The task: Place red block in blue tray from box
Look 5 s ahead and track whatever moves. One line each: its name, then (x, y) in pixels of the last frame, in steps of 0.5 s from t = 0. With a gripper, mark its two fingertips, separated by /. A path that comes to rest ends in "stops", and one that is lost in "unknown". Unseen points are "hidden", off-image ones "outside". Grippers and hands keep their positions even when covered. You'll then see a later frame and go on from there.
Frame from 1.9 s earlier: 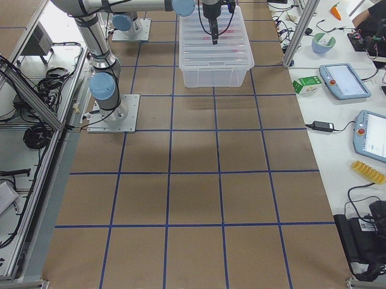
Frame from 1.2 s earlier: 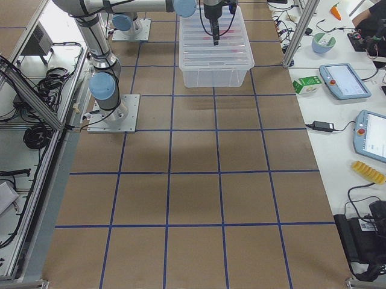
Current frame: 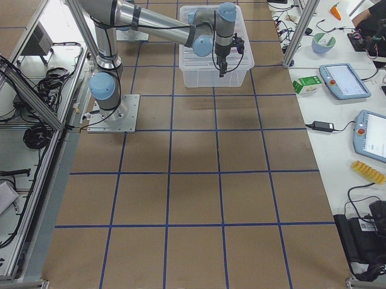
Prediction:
clear ribbed plastic lid: (213, 36) (214, 40) (215, 44) (216, 47) (217, 51) (218, 53) stops
robot's left gripper: outside outside outside outside outside outside outside outside outside outside outside/(209, 1)
robot's right gripper: (218, 64)/(221, 76) (220, 73)/(222, 85) (221, 81)/(225, 94) (222, 86)/(226, 99) (223, 87)/(227, 101) (223, 90)/(227, 103) (223, 92)/(227, 105) (223, 93)/(227, 107) (226, 87)/(229, 101) (221, 60)/(223, 74) (215, 31)/(216, 43)

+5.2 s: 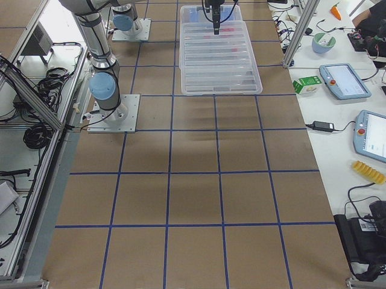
robot's left gripper: (209, 4)/(208, 11) (206, 12)/(205, 20) (203, 18)/(203, 25) (204, 20)/(204, 27) (204, 24)/(204, 31) (205, 27)/(206, 33) (205, 28)/(206, 34) (205, 28)/(206, 35) (203, 29)/(208, 35) (201, 30)/(209, 37) (200, 31)/(209, 37)

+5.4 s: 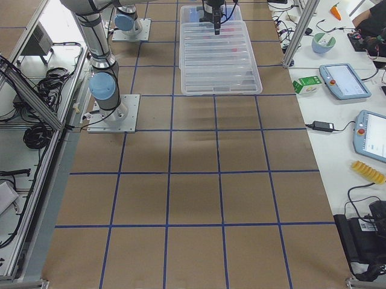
red block: (206, 32) (206, 32) (206, 27) (206, 23) hidden hidden hidden hidden hidden hidden hidden
robot's left gripper: (202, 33)/(209, 38) (204, 35)/(209, 38) (205, 31)/(208, 33) (206, 16)/(208, 18) outside outside (211, 5)/(211, 7) (209, 10)/(209, 12) outside/(209, 4) outside outside

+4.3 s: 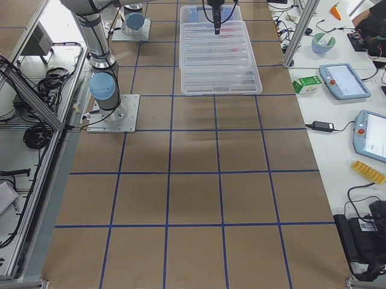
clear ribbed plastic lid: (218, 55) (218, 55) (218, 55) (218, 55) (218, 55) (218, 55) (218, 55) (217, 54) (217, 51) (216, 44) (215, 38)
robot's right gripper: (217, 22)/(217, 34) (217, 22)/(217, 34) (216, 22)/(217, 34) (217, 23)/(218, 35) (225, 52)/(229, 65) (230, 101)/(234, 116) (225, 106)/(227, 121) (226, 97)/(228, 112) (226, 92)/(228, 106) (226, 81)/(227, 94) (225, 72)/(226, 84)

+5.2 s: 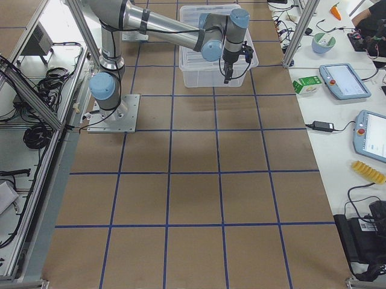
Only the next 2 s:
robot's right gripper: (225, 71)/(225, 83) (228, 62)/(230, 74) (215, 32)/(218, 44) (211, 26)/(212, 38) (214, 26)/(215, 37)

